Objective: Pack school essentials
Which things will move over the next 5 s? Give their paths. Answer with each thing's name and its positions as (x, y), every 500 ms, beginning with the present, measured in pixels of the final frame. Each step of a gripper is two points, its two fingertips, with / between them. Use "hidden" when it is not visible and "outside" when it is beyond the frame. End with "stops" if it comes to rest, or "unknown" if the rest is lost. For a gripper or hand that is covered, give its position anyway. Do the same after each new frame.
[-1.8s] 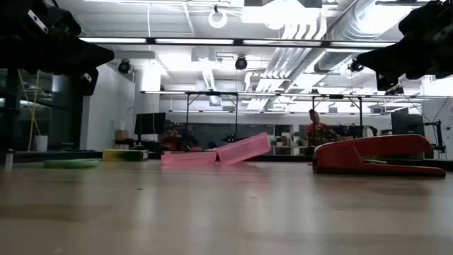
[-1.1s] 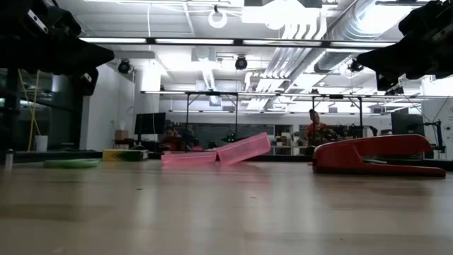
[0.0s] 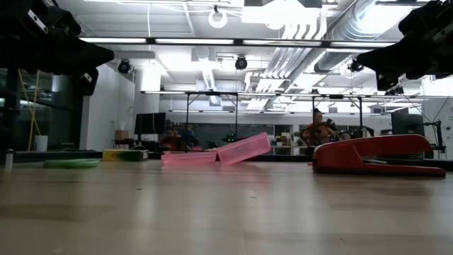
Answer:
robot's left gripper: (117, 57)/(117, 57) (117, 57)/(117, 57) (117, 57)/(117, 57) (117, 57)/(117, 57) (117, 16)/(117, 16) outside outside outside outside (144, 16)/(145, 13) (77, 122)/(91, 120)
robot's right gripper: (356, 62)/(356, 62) (356, 62)/(356, 62) (356, 62)/(356, 62) (356, 62)/(356, 62) (356, 62)/(356, 62) (356, 62)/(356, 62) (356, 62)/(356, 62) (358, 31)/(358, 31) outside outside outside

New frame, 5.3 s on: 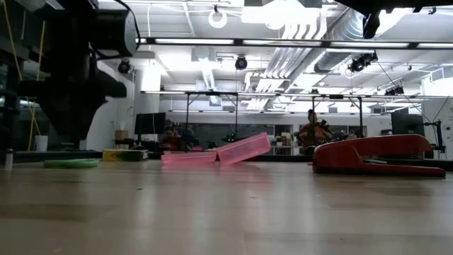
green scissors: (71, 164) (71, 164) (68, 164) (65, 164) (61, 164) (57, 164) (60, 157) (92, 127) (168, 4) (193, 48) (217, 92)
robot's left gripper: (68, 140)/(86, 141) (72, 162)/(88, 164) (68, 151)/(81, 153) (64, 154)/(78, 157) (64, 159)/(75, 160) (53, 165)/(66, 165) (52, 169)/(61, 169) (99, 125)/(103, 124) outside (181, 7)/(182, 3) (227, 89)/(227, 89)

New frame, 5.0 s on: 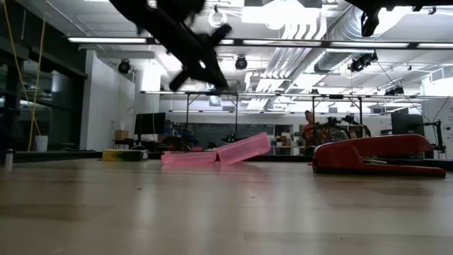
green scissors: (217, 92) (231, 120) (244, 149) (251, 162) stops
translucent pink pencil box: (219, 152) (226, 152) (233, 152) stops
robot's left gripper: (227, 89)/(227, 89) (235, 128)/(235, 127) (236, 10)/(236, 10) outside outside outside outside stops
robot's right gripper: outside outside outside outside outside outside outside/(322, 10) (391, 30)/(394, 53) outside outside outside

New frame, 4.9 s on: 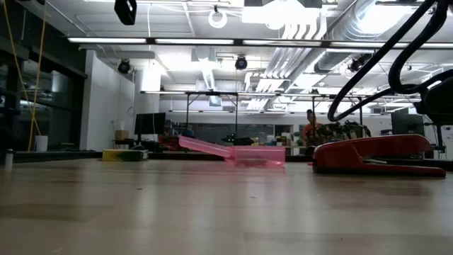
wooden ruler: hidden hidden (435, 72) (361, 54) (269, 33) (261, 68) (253, 103) (248, 138) (256, 149) (256, 159) (256, 161)
robot's right gripper: outside outside outside (274, 4)/(274, 4) outside (266, 2)/(266, 2) (247, 72)/(247, 72) (250, 124)/(250, 124) (259, 133)/(261, 134) (259, 132)/(267, 136) (263, 49)/(267, 57)

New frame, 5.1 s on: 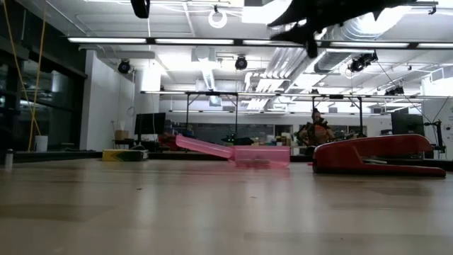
pink pen: (330, 164) (330, 164) (330, 164) (330, 164) (330, 164) (330, 164) hidden hidden (335, 96) (316, 71) (292, 41)
robot's right gripper: (270, 26)/(271, 36) outside outside (303, 52)/(306, 60) (356, 136)/(365, 138) (355, 159)/(362, 159) (362, 169)/(366, 169) (361, 155)/(361, 155) (338, 108)/(338, 108) (295, 15)/(295, 15) outside

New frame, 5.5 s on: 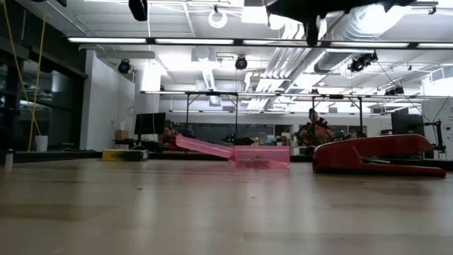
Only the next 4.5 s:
pink pen: (268, 11) (257, 117) (254, 150) (256, 158) stops
robot's right gripper: (265, 17)/(265, 17) (256, 130)/(256, 130) (255, 149)/(255, 149) (253, 127)/(263, 137) (260, 13)/(261, 30) outside outside/(277, 6) (281, 30)/(288, 47) (325, 129)/(343, 134) (338, 159)/(357, 161)

